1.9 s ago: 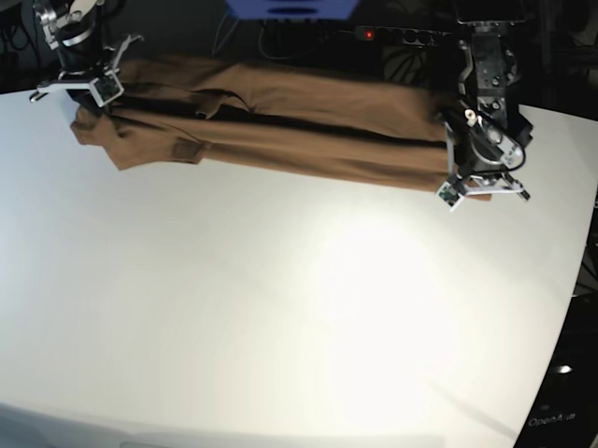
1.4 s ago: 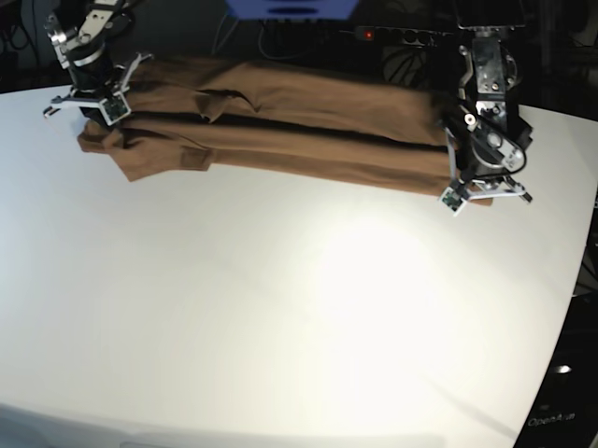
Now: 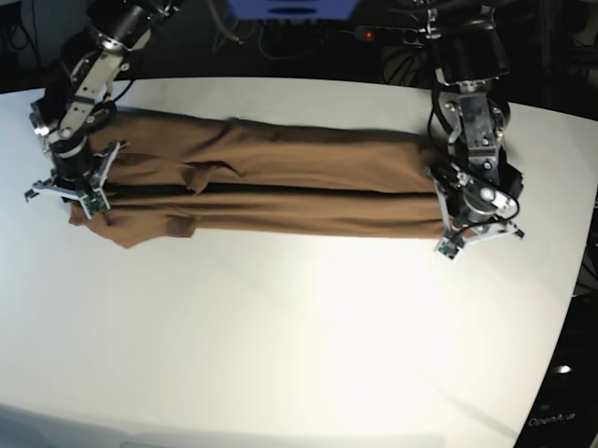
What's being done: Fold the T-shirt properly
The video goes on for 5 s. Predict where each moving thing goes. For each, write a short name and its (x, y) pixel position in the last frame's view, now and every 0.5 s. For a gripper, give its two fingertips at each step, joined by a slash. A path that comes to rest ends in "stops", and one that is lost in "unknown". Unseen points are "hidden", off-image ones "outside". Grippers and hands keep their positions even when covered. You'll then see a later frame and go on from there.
brown T-shirt: (273, 182) (275, 177) (278, 172) (278, 171) (278, 170) (278, 170) (278, 170) (279, 171) (279, 173) (278, 176) (278, 170)
robot's left gripper: (466, 212)/(463, 210) (463, 205)/(460, 203) (465, 202)/(462, 200) (464, 202)/(462, 200) (464, 202)/(462, 200) (465, 202)/(462, 200) (465, 202)/(463, 200) (465, 201)/(462, 199) (466, 201)/(463, 199) (469, 198)/(467, 196) (467, 194)/(459, 186)
robot's right gripper: (87, 209)/(83, 211) (92, 195)/(89, 197) (95, 166)/(92, 168) (100, 155)/(95, 157) (117, 143)/(75, 166) (53, 158)/(31, 168) (68, 174)/(67, 174) (104, 183)/(102, 184) (120, 173)/(119, 174) (110, 185)/(109, 186) (109, 185)/(108, 185)

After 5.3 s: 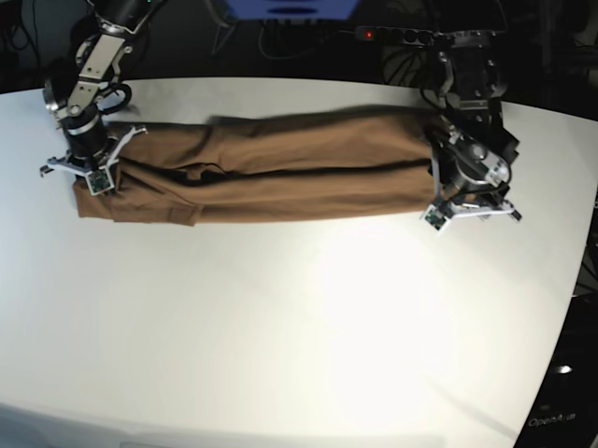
brown T-shirt: (278, 168) (278, 168) (278, 168) (278, 168) (278, 168) (277, 168) (273, 168) (265, 168) (258, 171) (255, 176) (245, 177)
robot's left gripper: (475, 202)/(458, 187) (517, 158)/(510, 153) (534, 162)/(529, 159) (510, 161)/(506, 159) (482, 169)/(463, 164) (483, 172)/(462, 166) (458, 166)/(455, 166) (424, 175)/(422, 175) (453, 196)/(450, 195) (404, 213)/(402, 212) (330, 211)/(327, 210)

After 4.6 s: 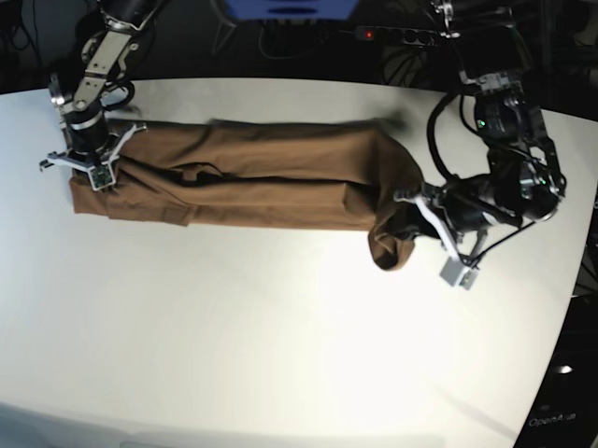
brown T-shirt: (254, 177) (242, 177) (230, 176) (220, 175) (217, 176) stops
robot's left gripper: (397, 227)/(395, 226) (323, 207)/(320, 206) (300, 195)/(297, 194) (263, 201)/(261, 201) (260, 201)/(258, 201) (242, 212)/(239, 212) (254, 194)/(251, 193) (247, 184)/(244, 184) (257, 194)/(225, 184) (254, 212)/(229, 210) (270, 211)/(267, 211)

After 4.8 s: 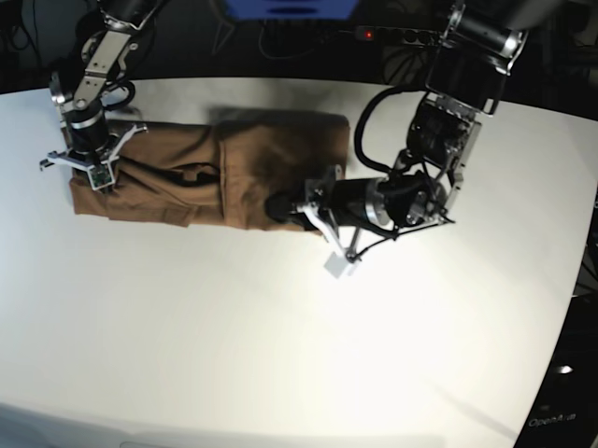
brown T-shirt: (214, 174) (214, 174) (214, 174) (210, 171) (209, 170) (215, 169) (224, 174) (233, 180) (236, 183) (237, 183) (240, 187)
robot's left gripper: (276, 210)/(273, 210) (267, 212)/(264, 212) (274, 208)/(271, 207) (262, 203)/(260, 203) (262, 204)/(260, 203) (277, 191)/(275, 190) (294, 193)/(292, 193) (310, 197)/(308, 196) stops
robot's right gripper: (112, 179)/(112, 179) (113, 179)/(112, 179) (109, 178)/(108, 179) (89, 170)/(88, 170) (42, 217)/(41, 217) (27, 217)/(7, 219) (14, 243)/outside (73, 199)/(48, 192) (100, 186)/(74, 179) (127, 188)/(102, 182) (122, 182)/(120, 182)

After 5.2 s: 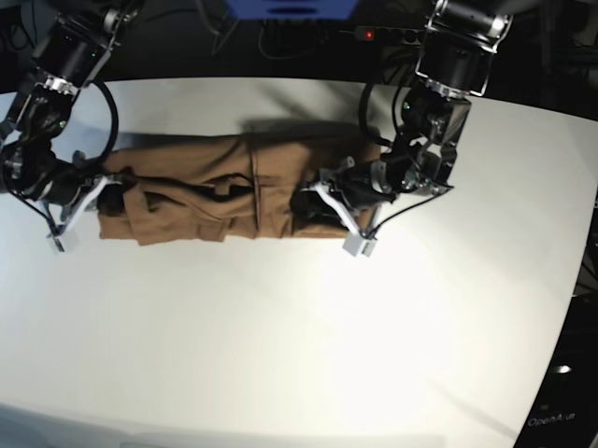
brown T-shirt: (241, 189) (261, 193) (280, 191) (280, 196) (289, 197) (297, 197) (294, 196) (293, 195) (293, 195) (291, 199) (288, 205)
robot's left gripper: (309, 197)/(308, 197) (307, 197)/(306, 196) (308, 198)/(306, 198) (325, 206)/(324, 206) (325, 206)/(323, 206) (326, 204)/(324, 204) (326, 211)/(324, 211) (322, 232)/(319, 231) (427, 193)/(424, 193) (386, 201)/(384, 201) (385, 203)/(383, 202)
robot's right gripper: (122, 202)/(119, 203) (170, 239)/(167, 241) (217, 193)/(213, 195) (197, 197)/(193, 199) (252, 194)/(248, 196) (271, 208)/(268, 211) (260, 212)/(257, 214) (257, 213)/(253, 215) (261, 217)/(257, 220) (281, 209)/(277, 212) (262, 230)/(258, 232)

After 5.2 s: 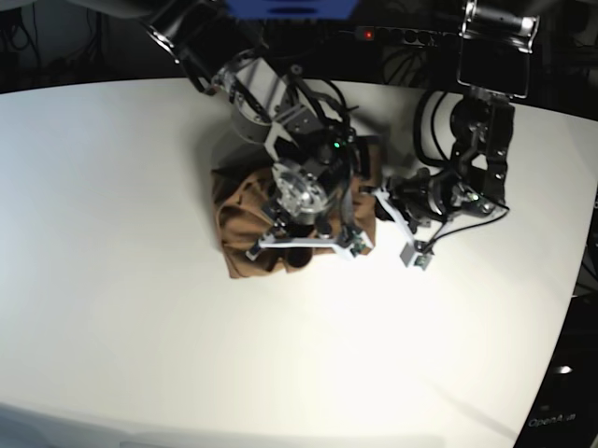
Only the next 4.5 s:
brown T-shirt: (294, 207) (302, 209) (309, 213) (314, 212) (319, 212) (323, 211) (325, 208) stops
robot's left gripper: (386, 204)/(383, 204) (386, 208)/(383, 207) (383, 209)/(380, 208) (383, 209)/(380, 208) (394, 207)/(391, 206) (445, 240)/(442, 239) (481, 225)/(478, 224) (479, 225)/(476, 225) (474, 213)/(471, 213) (430, 147)/(428, 145)
robot's right gripper: (295, 218)/(292, 221) (316, 220)/(311, 223) (332, 224)/(328, 227) (372, 204)/(368, 207) (374, 206)/(371, 209) (378, 204)/(375, 208) (392, 193)/(367, 226) (415, 156)/(399, 211) (380, 224)/(354, 276) (232, 278)/(218, 294)

